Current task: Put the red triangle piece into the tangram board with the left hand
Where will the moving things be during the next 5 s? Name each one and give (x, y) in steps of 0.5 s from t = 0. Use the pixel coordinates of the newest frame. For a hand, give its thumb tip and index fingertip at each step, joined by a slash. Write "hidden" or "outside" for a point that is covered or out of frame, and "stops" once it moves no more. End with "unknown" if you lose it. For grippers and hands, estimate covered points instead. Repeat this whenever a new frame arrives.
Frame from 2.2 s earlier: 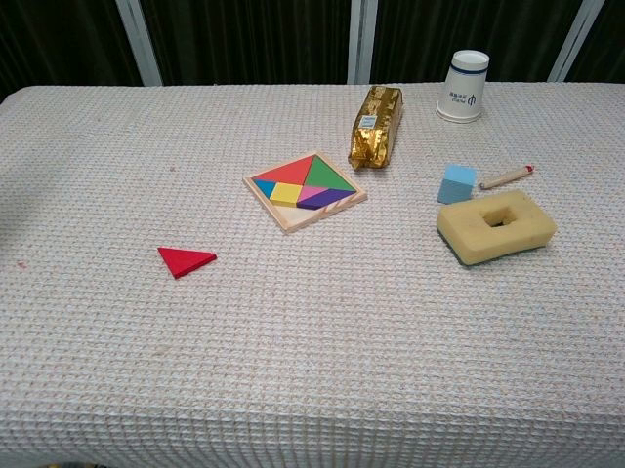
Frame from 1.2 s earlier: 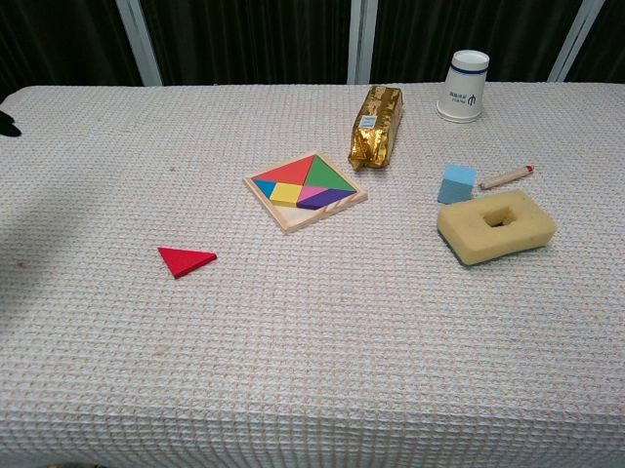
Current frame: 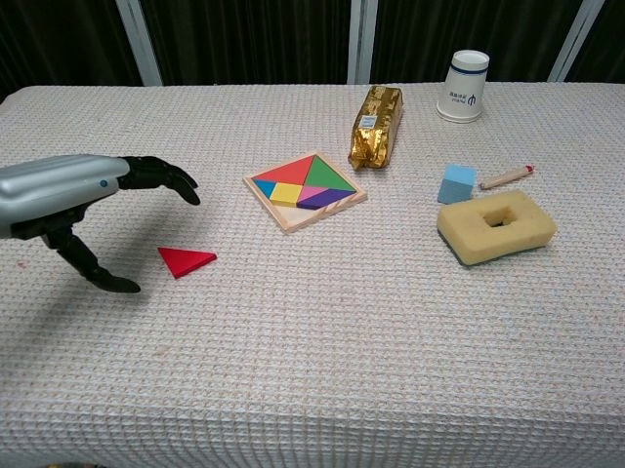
red triangle piece: (184, 260) (184, 260) (184, 260) (184, 260) (184, 260) (185, 258) (186, 256) (185, 255) (186, 254) (204, 238) (246, 218)
five-fingered robot hand: (140, 290)/(198, 203) (152, 292)/(205, 218) (161, 287)/(206, 226) (168, 285)/(204, 234) (174, 283)/(201, 241) (179, 280)/(201, 243) (180, 278)/(198, 244) (179, 277)/(195, 245) (180, 275)/(196, 243) (197, 260)/(213, 228) (240, 239)/(256, 208)

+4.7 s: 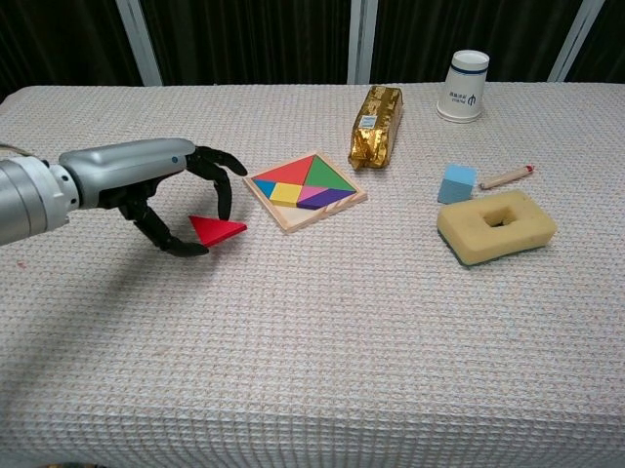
red triangle piece: (215, 229) (268, 211) (284, 207) (289, 196) (292, 201) (295, 207) stops
five-fingered robot hand: (208, 251)/(224, 219) (262, 231)/(277, 201) (280, 225)/(293, 197) (287, 213)/(294, 186) (291, 218)/(298, 191) (294, 223)/(301, 197) (291, 224)/(299, 197) (291, 225)/(299, 198) (291, 226)/(298, 199) (290, 224)/(299, 199) (288, 220)/(303, 190)

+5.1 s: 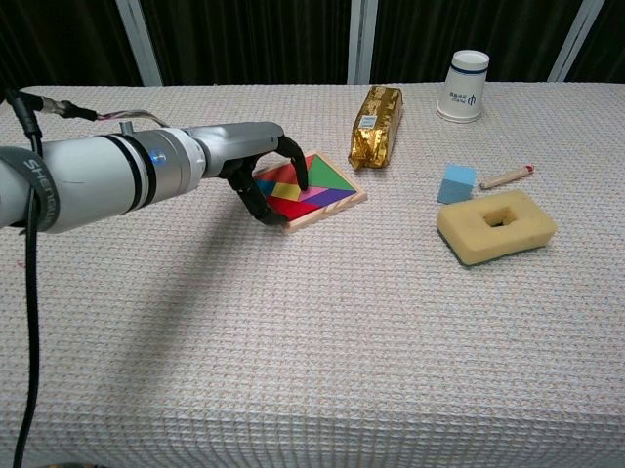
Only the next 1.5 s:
five-fingered robot hand: (287, 219)/(304, 188) (274, 204)/(292, 170) (278, 204)/(296, 169) (285, 202)/(303, 168)

